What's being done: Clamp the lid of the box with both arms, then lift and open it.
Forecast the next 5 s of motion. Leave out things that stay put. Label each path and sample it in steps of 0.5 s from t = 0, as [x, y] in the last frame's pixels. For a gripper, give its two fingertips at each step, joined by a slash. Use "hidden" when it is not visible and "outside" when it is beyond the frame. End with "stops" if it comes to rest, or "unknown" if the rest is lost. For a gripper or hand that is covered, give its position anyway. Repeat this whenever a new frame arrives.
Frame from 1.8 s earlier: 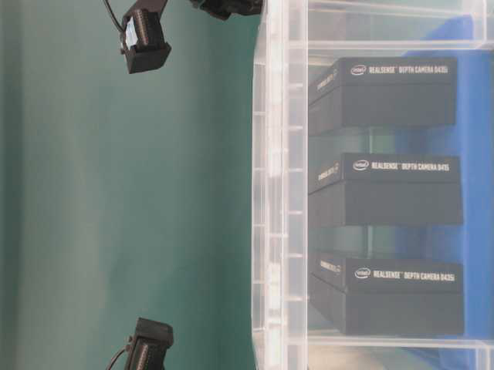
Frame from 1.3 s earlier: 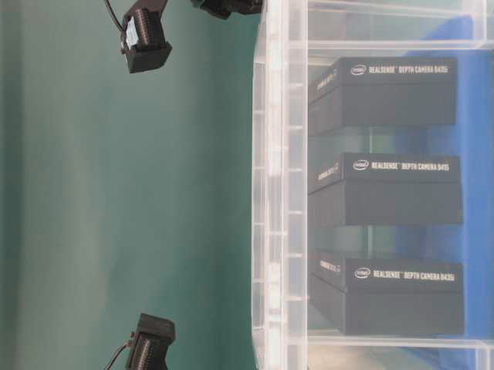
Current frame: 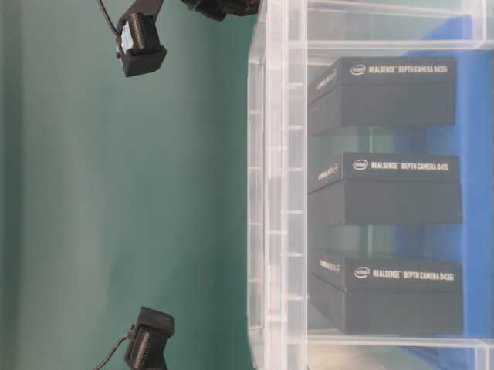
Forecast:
clear plastic box lid: [269, 193] [250, 191] [223, 191] [213, 191] [207, 191] [203, 188] [202, 185] [203, 185] [218, 186] [237, 188] [292, 193]
right gripper: [284, 5]/[276, 2] [267, 3]/[259, 1] [244, 3]/[236, 1] [232, 2]/[224, 0] [224, 2]/[216, 0] outside outside outside outside outside outside

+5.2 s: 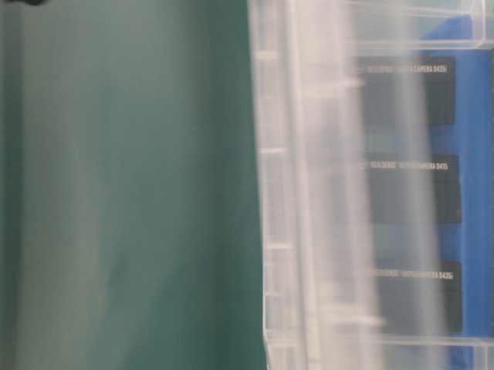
clear plastic box lid: [332, 197] [421, 195] [469, 193] hidden hidden hidden hidden hidden hidden hidden hidden

